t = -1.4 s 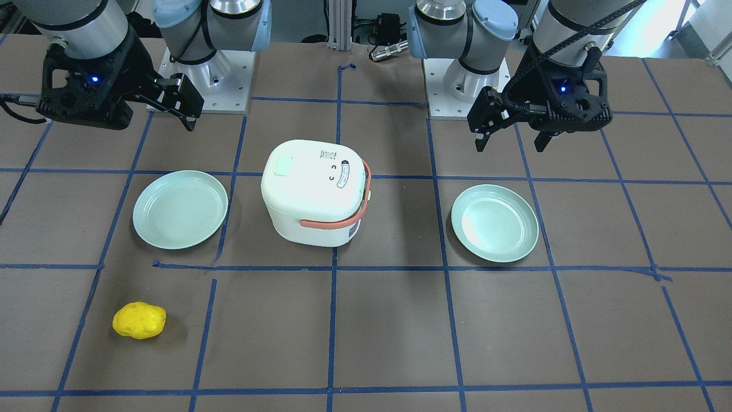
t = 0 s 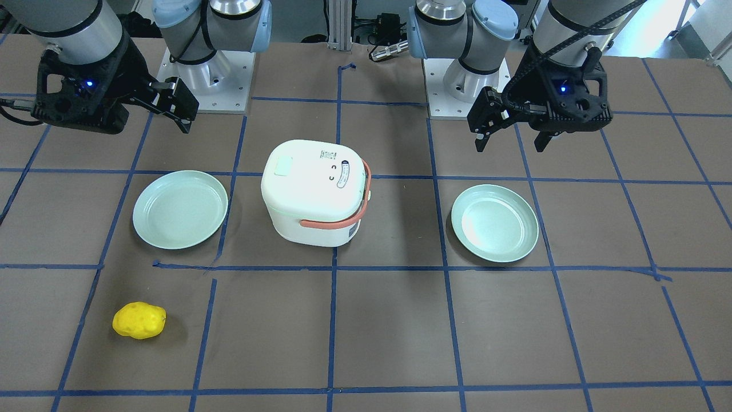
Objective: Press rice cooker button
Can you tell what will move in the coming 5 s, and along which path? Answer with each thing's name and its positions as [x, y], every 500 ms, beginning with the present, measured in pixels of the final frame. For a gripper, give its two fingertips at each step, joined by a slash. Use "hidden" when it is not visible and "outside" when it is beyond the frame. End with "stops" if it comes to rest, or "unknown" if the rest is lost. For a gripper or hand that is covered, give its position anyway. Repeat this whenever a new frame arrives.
robot's right gripper: [185, 128]/[127, 119] [186, 128]/[128, 120] [188, 133]/[133, 124] [200, 136]/[166, 130] [233, 137]/[232, 137] [260, 158]/[260, 158] [276, 168]/[275, 167] stops

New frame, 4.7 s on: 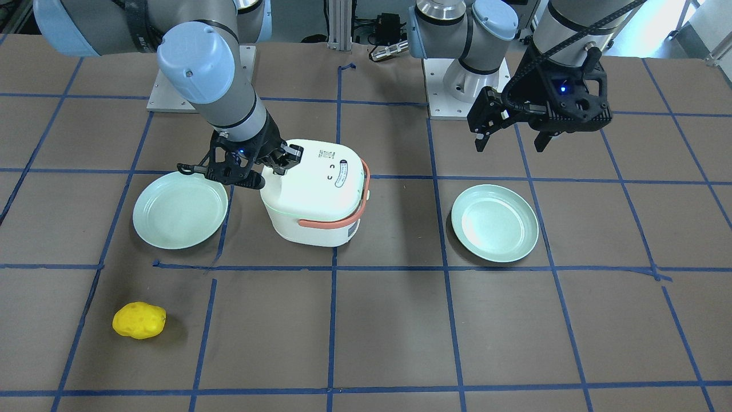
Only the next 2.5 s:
white rice cooker lid: [315, 179] [314, 173] [317, 166] [331, 157] [355, 152] [355, 152]
robot's right gripper: [280, 171]/[280, 171] [279, 171]/[279, 171] [271, 172]/[239, 163] [229, 168]/[174, 159] [184, 158]/[125, 152] [179, 153]/[119, 147]

